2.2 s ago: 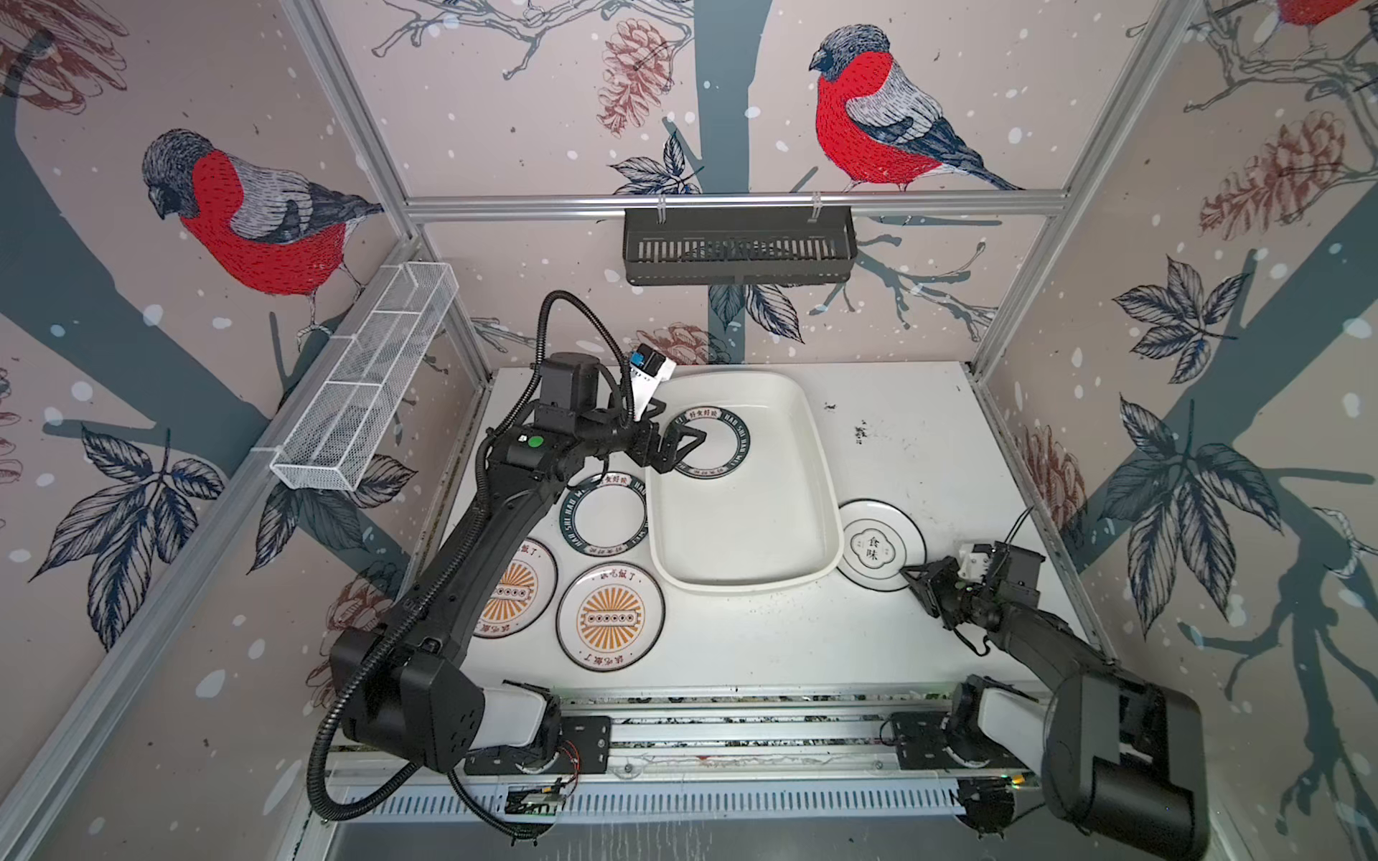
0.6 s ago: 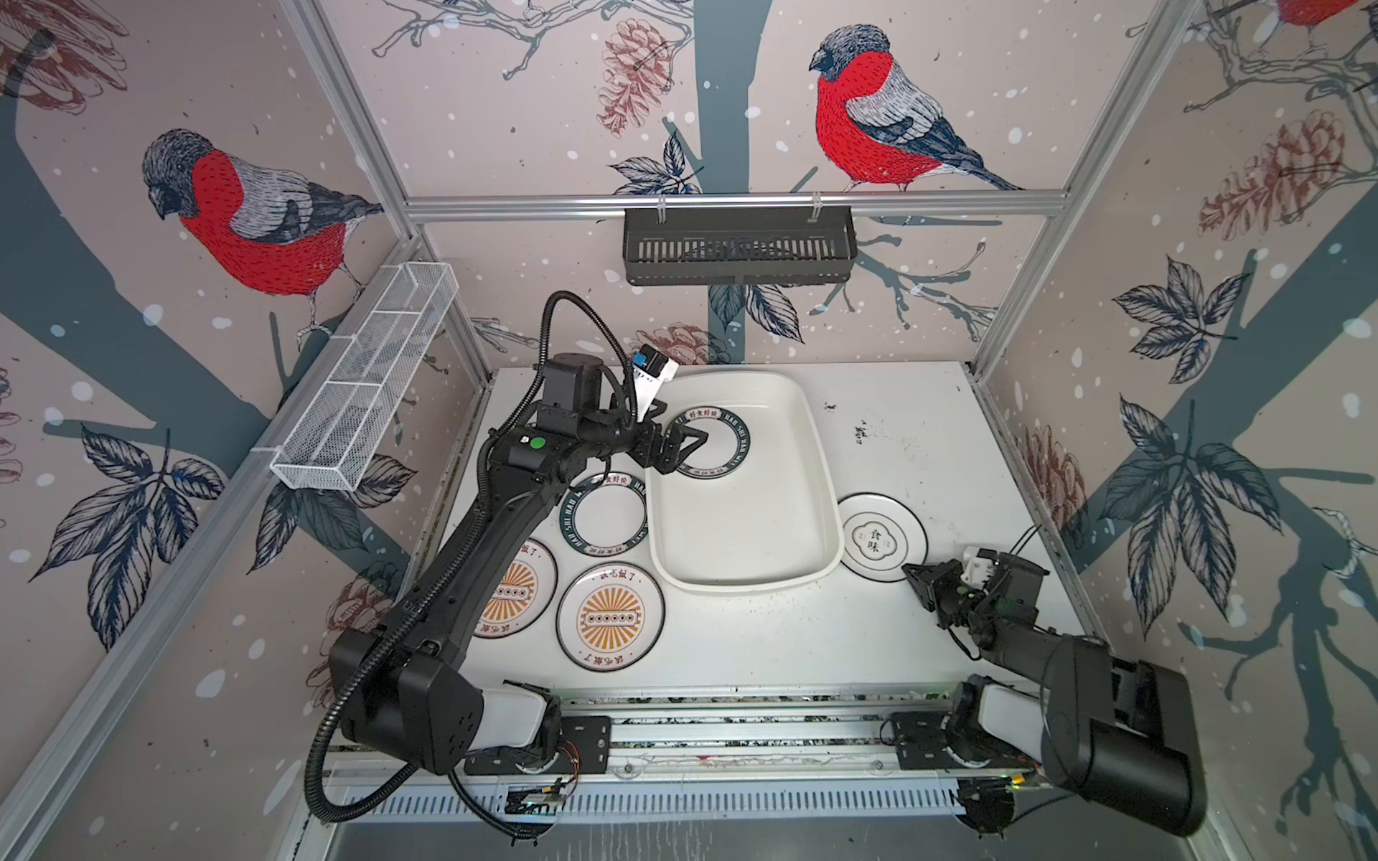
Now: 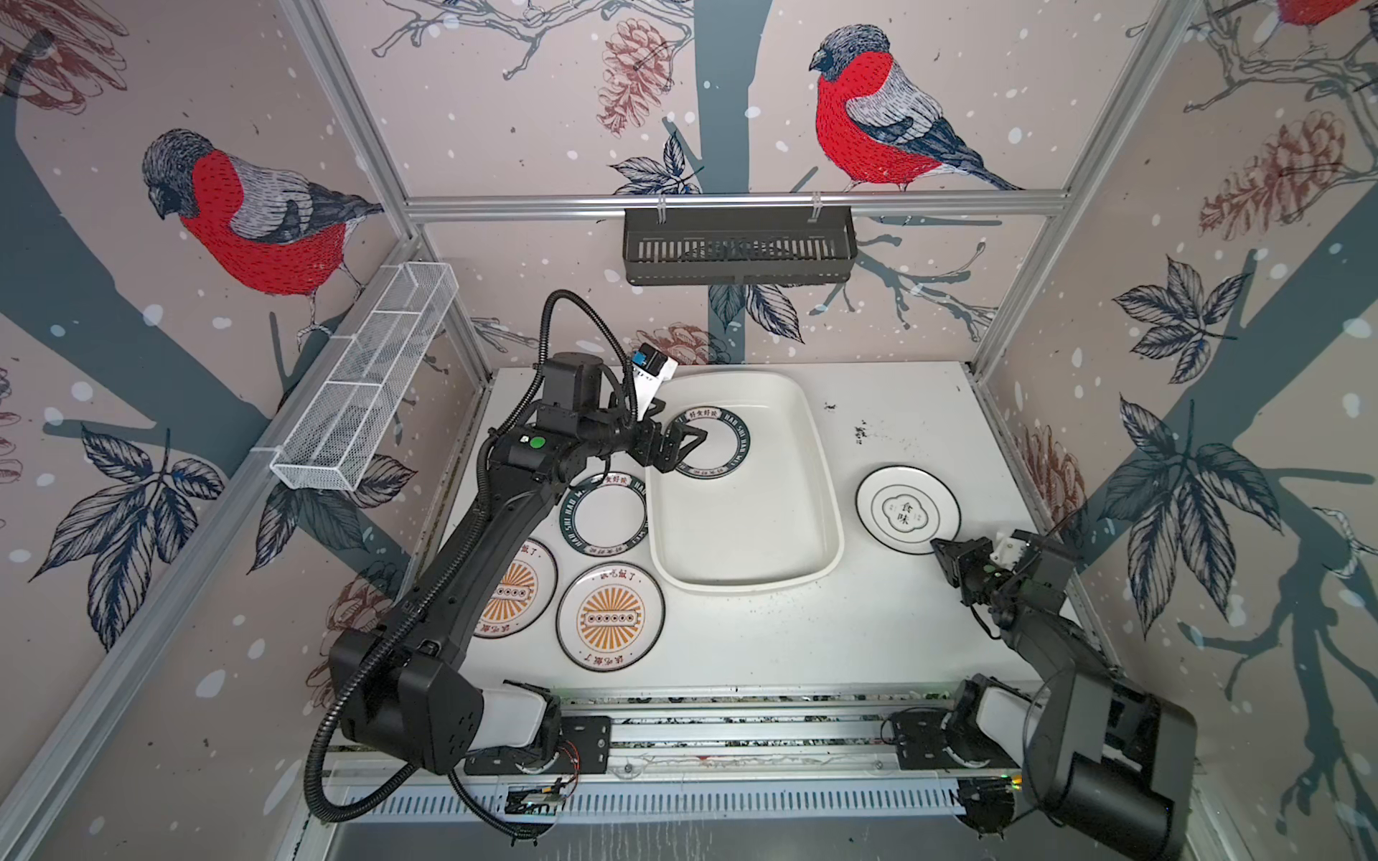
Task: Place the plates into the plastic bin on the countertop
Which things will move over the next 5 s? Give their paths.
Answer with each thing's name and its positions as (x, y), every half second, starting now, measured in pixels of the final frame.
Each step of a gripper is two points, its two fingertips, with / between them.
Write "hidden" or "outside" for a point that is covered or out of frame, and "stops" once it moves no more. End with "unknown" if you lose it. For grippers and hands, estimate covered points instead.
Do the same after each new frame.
white plate with thin black rim: (906, 508) (928, 478) (876, 450) (824, 422) (777, 419) (736, 430) (723, 431) (717, 433) stops
robot's left gripper: (665, 405)/(704, 434) (663, 404)/(702, 433) (660, 404)/(701, 431) (651, 391)/(694, 415) (618, 382)/(664, 399) (617, 398)/(662, 416) stops
robot's right gripper: (935, 542)/(935, 543) (958, 510)/(958, 512) (942, 466)/(943, 467) (868, 432)/(868, 433) (797, 440)/(798, 441) (768, 444)/(769, 445) (755, 445)/(756, 445) (748, 446)/(749, 446) stops

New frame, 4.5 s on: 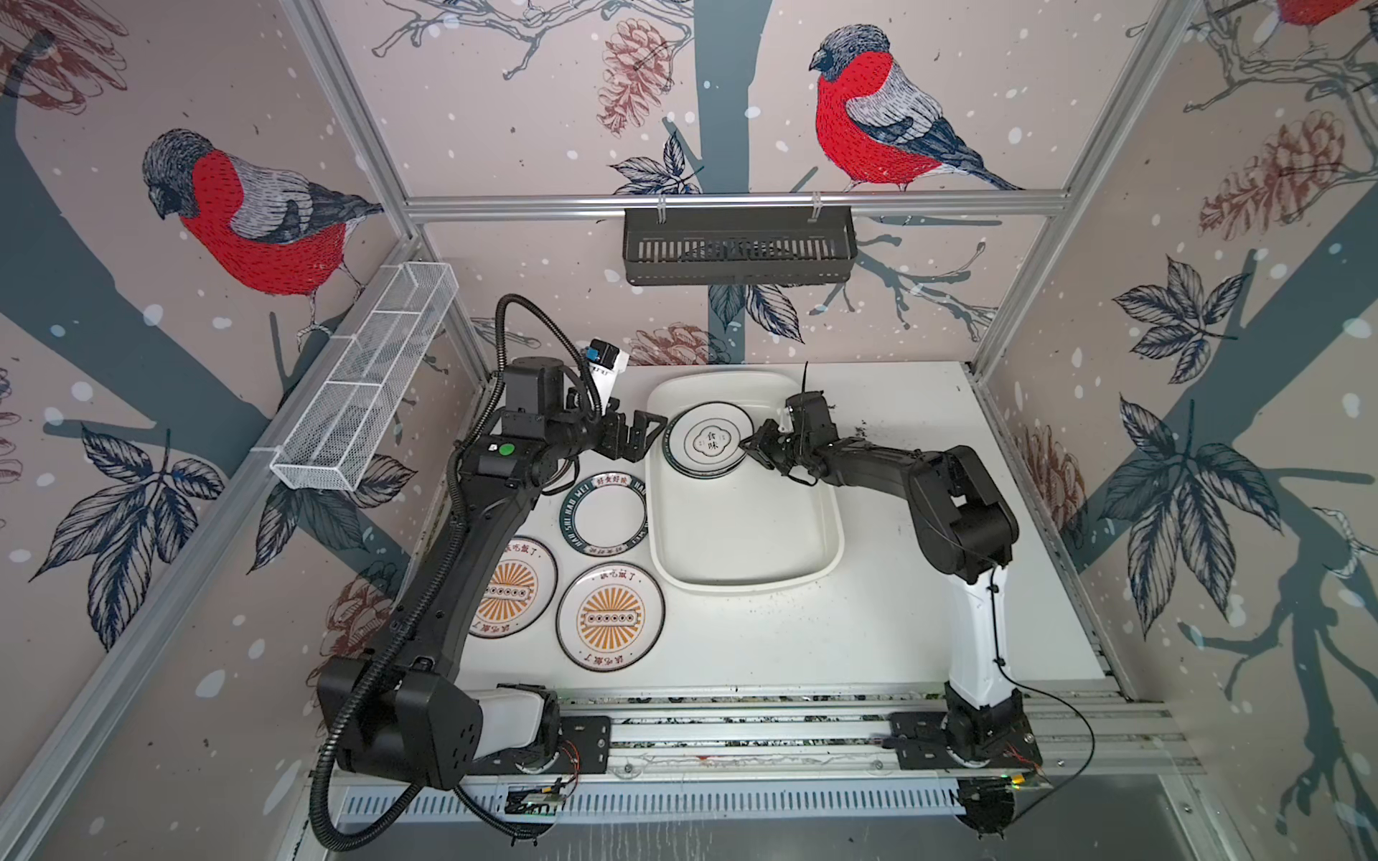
robot's left gripper: (619, 402)/(664, 420) (621, 401)/(665, 420) (622, 401)/(666, 420) (622, 401)/(666, 420) (606, 417)/(653, 430) (555, 454)/(603, 443) (545, 484)/(585, 472) (551, 501)/(584, 494) (546, 513)/(577, 506) (553, 522)/(579, 515) (562, 522)/(583, 516)
robot's right gripper: (739, 444)/(742, 447) (739, 448)/(744, 452) (745, 448)/(751, 453) (749, 445)/(753, 448) (755, 435)/(760, 439) (779, 444)/(784, 448) (781, 460)/(785, 462) stops

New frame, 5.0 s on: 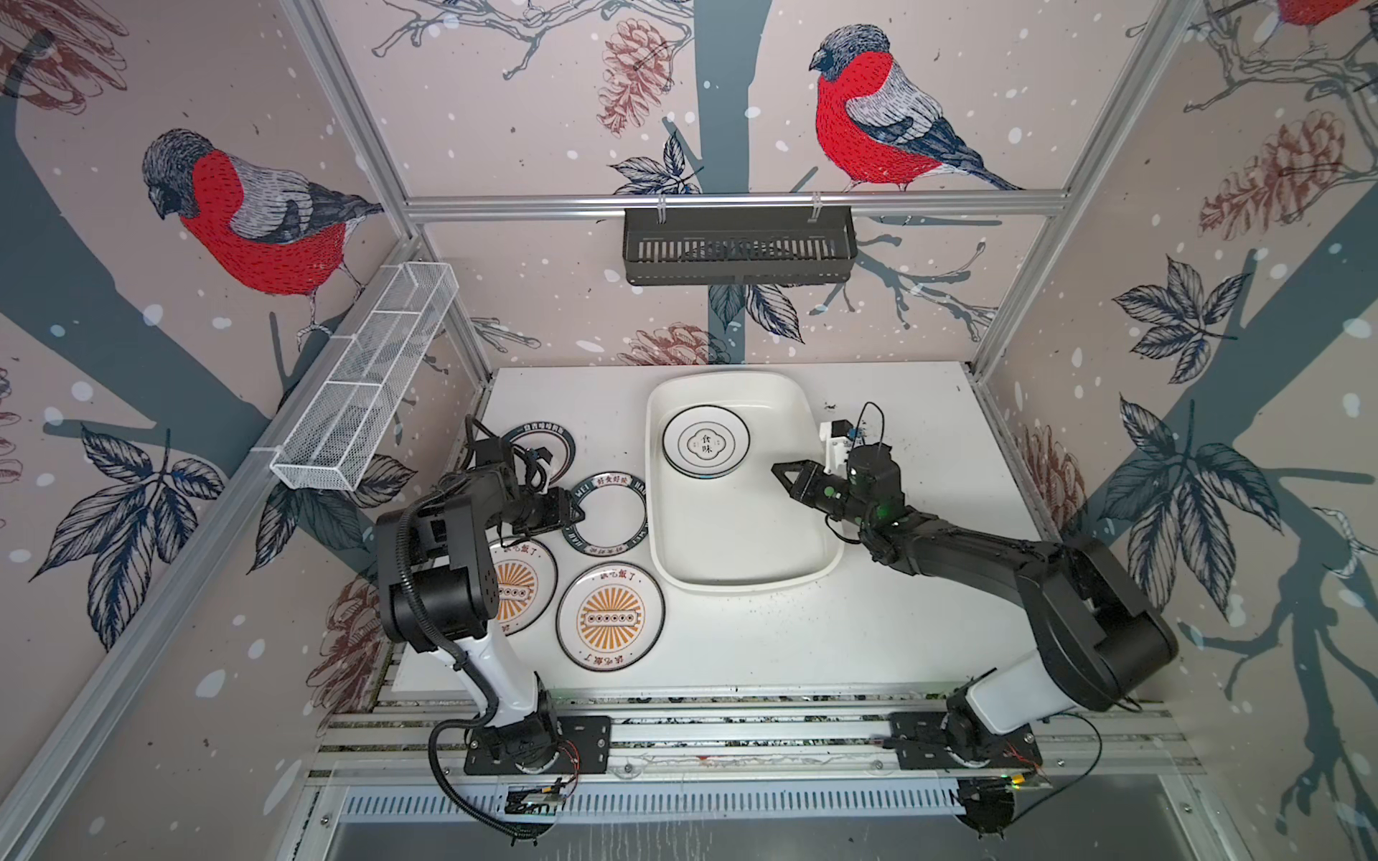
green-rimmed plate: (607, 514) (611, 514) (616, 514) (620, 514) (622, 514) (623, 514) (624, 514) (620, 510) (610, 495) (607, 487) (607, 468)
robot's left gripper: (562, 522)/(583, 516) (571, 519)/(589, 514) (574, 517)/(589, 512) (578, 517)/(591, 513) (579, 516)/(586, 513) (581, 517)/(587, 515) (584, 516)/(587, 514) (583, 510)/(584, 509) (568, 486)/(570, 485) (563, 479)/(565, 478) (566, 458)/(568, 458)

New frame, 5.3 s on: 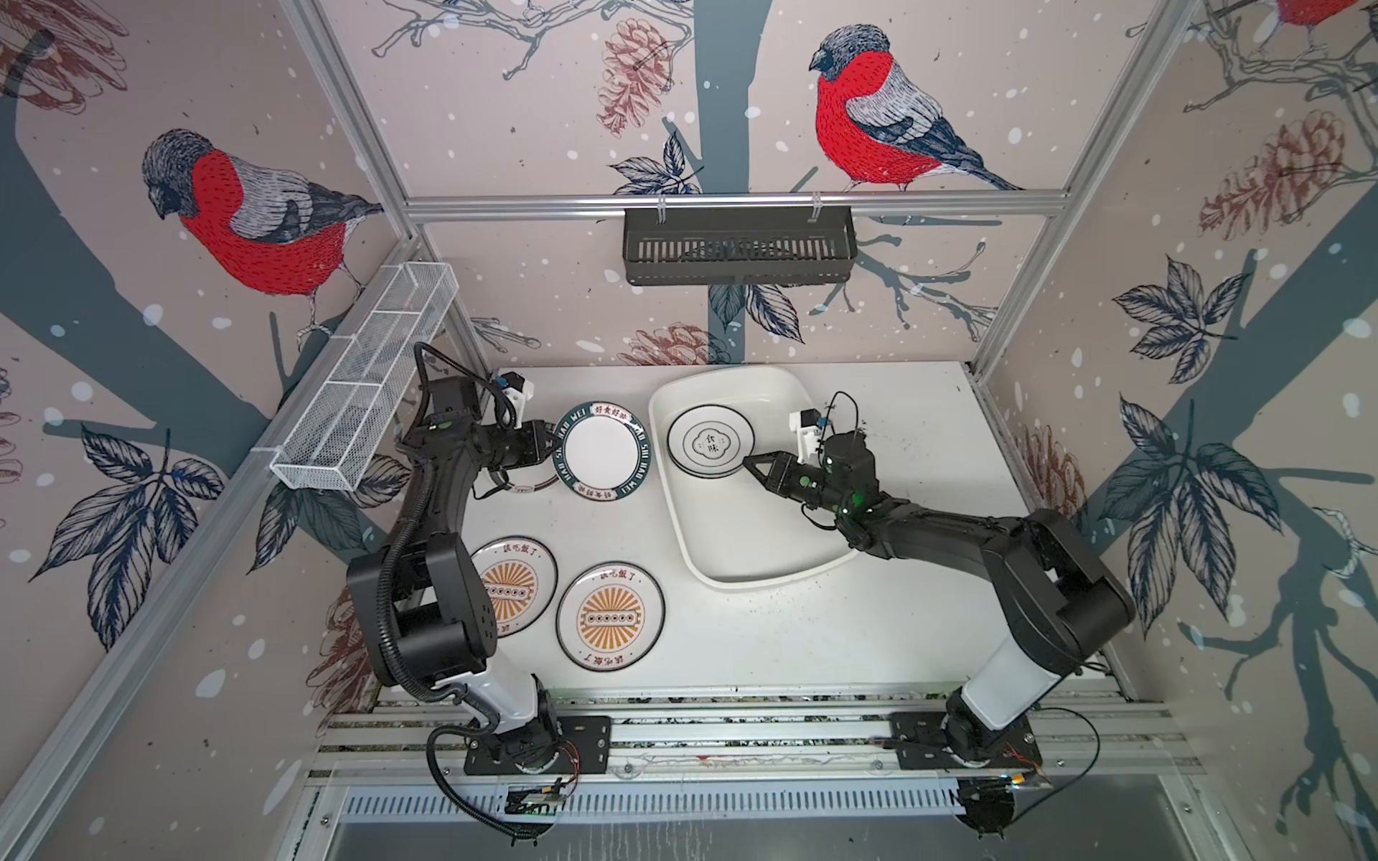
green-rimmed plate: (603, 450) (608, 425) (623, 418) (646, 422) (669, 425) (695, 422) (722, 417) (746, 455) (751, 493) (746, 508) (742, 517)
robot's left gripper: (558, 442)/(560, 441) (550, 416)/(553, 415) (582, 400)/(584, 400) (613, 402)/(615, 402) (627, 411)/(629, 411) (628, 413)/(633, 413) (605, 406)/(632, 406) stops
robot's right gripper: (745, 460)/(749, 462) (739, 455)/(744, 457) (720, 441)/(726, 443) (711, 438)/(719, 439) (710, 435)/(715, 436) (717, 434)/(717, 434) (754, 421)/(755, 422) (788, 458)/(789, 458) (786, 489)/(787, 490) (777, 500)/(778, 500) (774, 507)/(775, 507)

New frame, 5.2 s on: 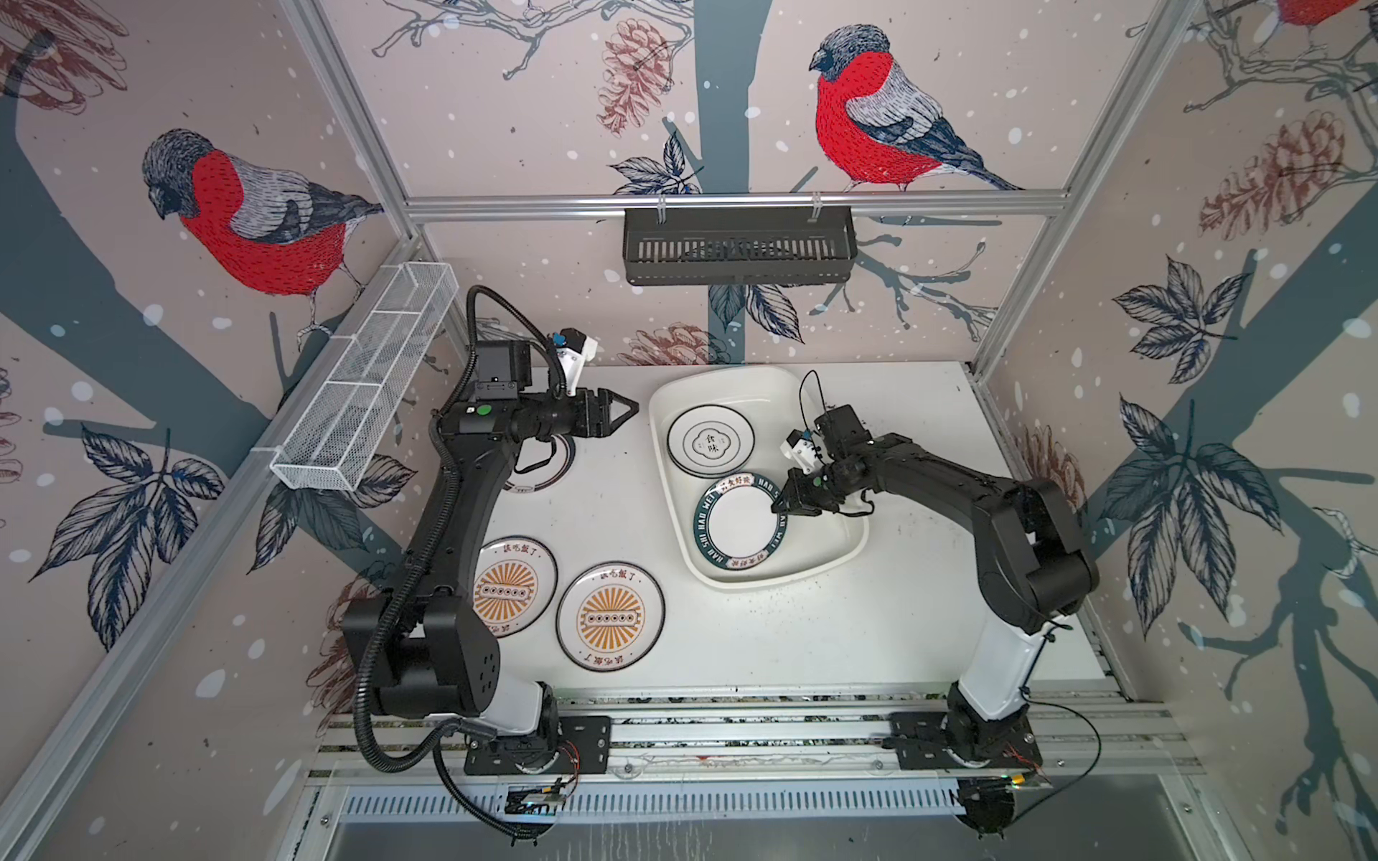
robot's left gripper: (611, 405)/(637, 407) (613, 401)/(638, 404) (614, 400)/(639, 403) (614, 399)/(639, 402) (614, 399)/(639, 402) (613, 397)/(639, 401) (609, 394)/(638, 399) (605, 429)/(633, 441) (586, 467)/(619, 468) (599, 489)/(626, 501) (582, 477)/(616, 487)
robot's right gripper: (773, 509)/(774, 510) (771, 513)/(774, 514) (775, 519)/(779, 519) (771, 523)/(776, 523) (771, 525)/(779, 526) (770, 518)/(780, 519) (771, 499)/(781, 500) (773, 474)/(781, 474) (762, 462)/(768, 462) (733, 484)/(741, 482) (677, 573)/(686, 564)

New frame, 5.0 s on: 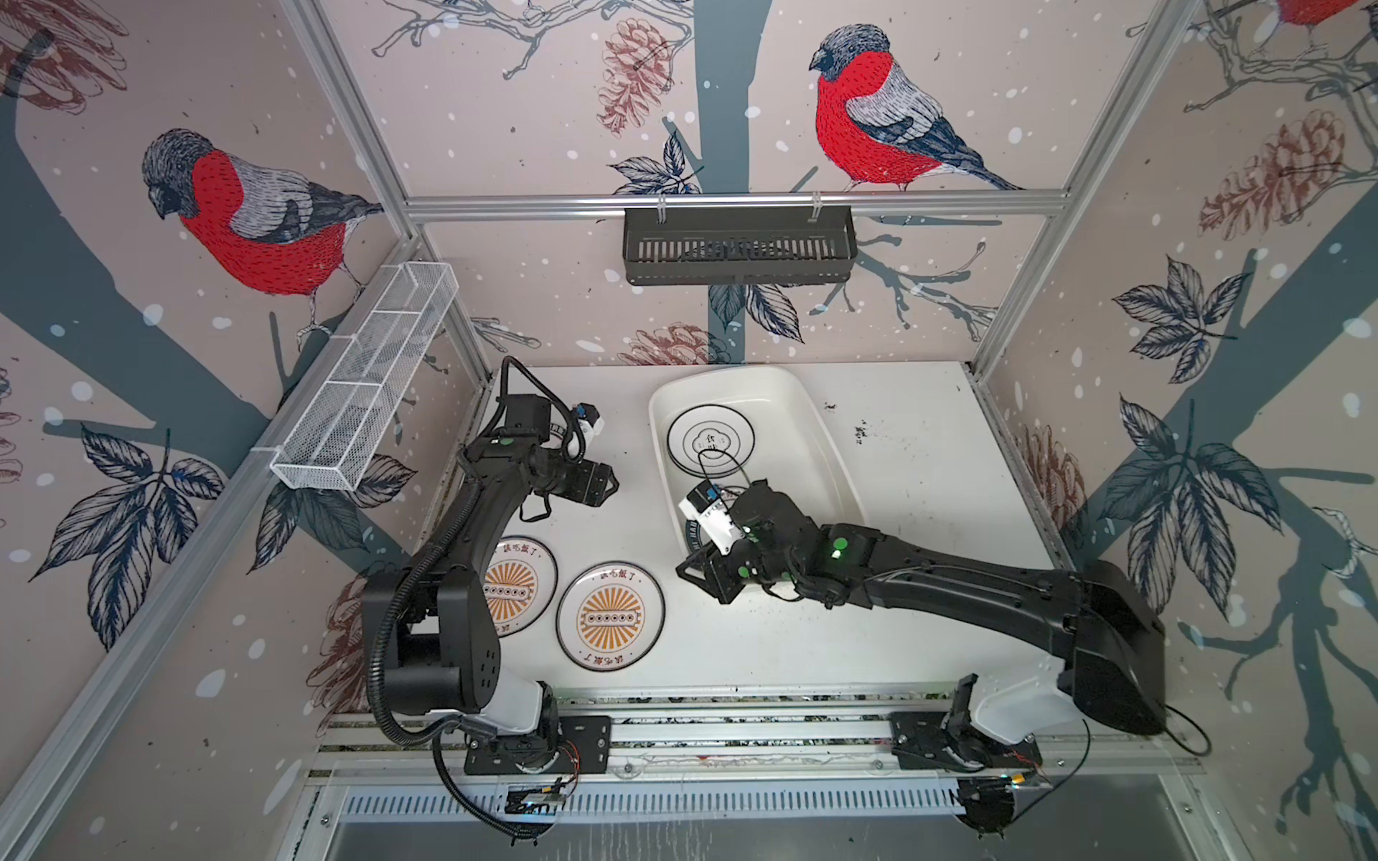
orange sunburst plate: (611, 616) (611, 616) (611, 616) (611, 616) (609, 611) (609, 584) (606, 558) (598, 536) (594, 527) stops
robot's left gripper: (582, 477)/(616, 487) (579, 471)/(614, 478) (580, 464)/(615, 470) (580, 444)/(615, 448) (577, 432)/(613, 437) (573, 439)/(608, 443) (566, 450)/(602, 453) (556, 469)/(592, 471) (545, 500)/(580, 498) (535, 513)/(567, 509) (541, 514)/(566, 513)
robot's right gripper: (677, 572)/(686, 564) (630, 664)/(637, 655) (619, 691)/(624, 683) (620, 682)/(625, 676) (619, 677)/(624, 670) (621, 650)/(626, 644) (623, 615)/(629, 609) (626, 578)/(633, 574) (626, 547)/(633, 544) (619, 534)/(627, 530) (633, 497)/(641, 493)

